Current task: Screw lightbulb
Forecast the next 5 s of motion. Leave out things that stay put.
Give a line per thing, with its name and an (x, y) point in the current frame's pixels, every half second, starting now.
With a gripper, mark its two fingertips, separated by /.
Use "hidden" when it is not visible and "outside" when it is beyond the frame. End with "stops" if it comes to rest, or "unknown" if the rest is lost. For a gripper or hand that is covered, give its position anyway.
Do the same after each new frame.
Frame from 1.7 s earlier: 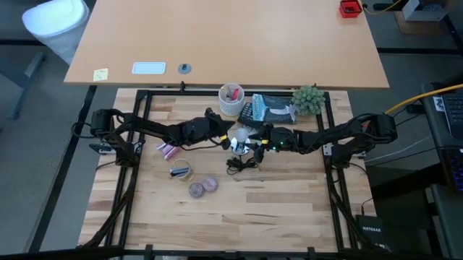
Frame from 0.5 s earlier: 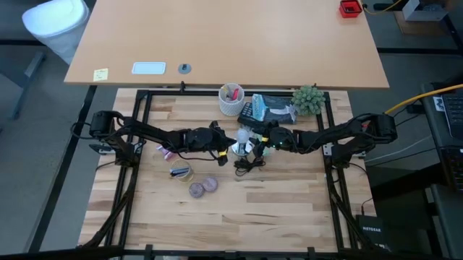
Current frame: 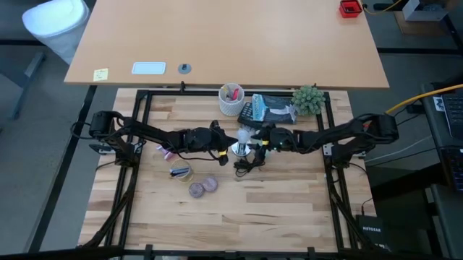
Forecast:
robot's left gripper: (238, 141)/(238, 141) (236, 133)/(236, 133) (236, 132)/(236, 132) (236, 133)/(236, 133) (237, 142)/(237, 142) (237, 129)/(237, 129) (237, 134)/(237, 134) (239, 142)/(239, 142) (237, 128)/(237, 128) (239, 134)/(239, 134) (240, 144)/(240, 144)

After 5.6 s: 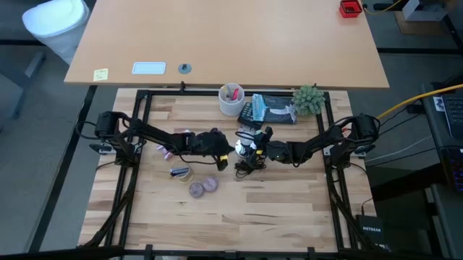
white light bulb: (246, 139) (246, 139) (246, 139) (246, 137) (248, 134) (253, 132) (266, 134) (273, 137) stops
robot's left gripper: (235, 149)/(235, 149) (241, 150)/(241, 150) (241, 154)/(241, 154) (239, 150)/(239, 150) (231, 145)/(231, 145) (221, 142)/(221, 142) (222, 142)/(222, 142) stops
robot's right gripper: (241, 143)/(246, 136) (241, 143)/(245, 136) (240, 143)/(245, 136) (241, 140)/(246, 134) (242, 138)/(247, 132) (248, 134)/(253, 128) (264, 135)/(269, 129) (272, 142)/(277, 136) (273, 145)/(278, 139) stops

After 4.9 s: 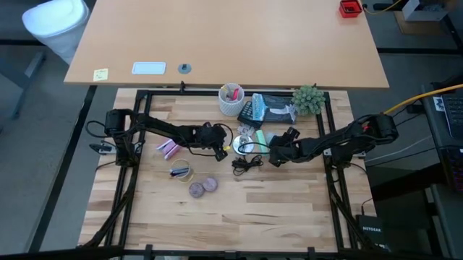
robot's left gripper: (224, 141)/(224, 141) (223, 132)/(223, 132) (198, 113)/(198, 113) (180, 109)/(180, 109) (176, 127)/(176, 127) (185, 138)/(185, 138) (186, 145)/(186, 145) (186, 145)/(186, 145) (186, 145)/(186, 145) (185, 147)/(185, 147) (181, 141)/(181, 141)
robot's right gripper: (273, 146)/(278, 138) (279, 141)/(284, 132) (269, 128)/(276, 117) (256, 122)/(261, 109) (294, 113)/(301, 100) (302, 126)/(308, 116) (286, 139)/(291, 130) (284, 145)/(288, 136) (283, 145)/(288, 136) (283, 144)/(288, 136) (288, 139)/(291, 131)

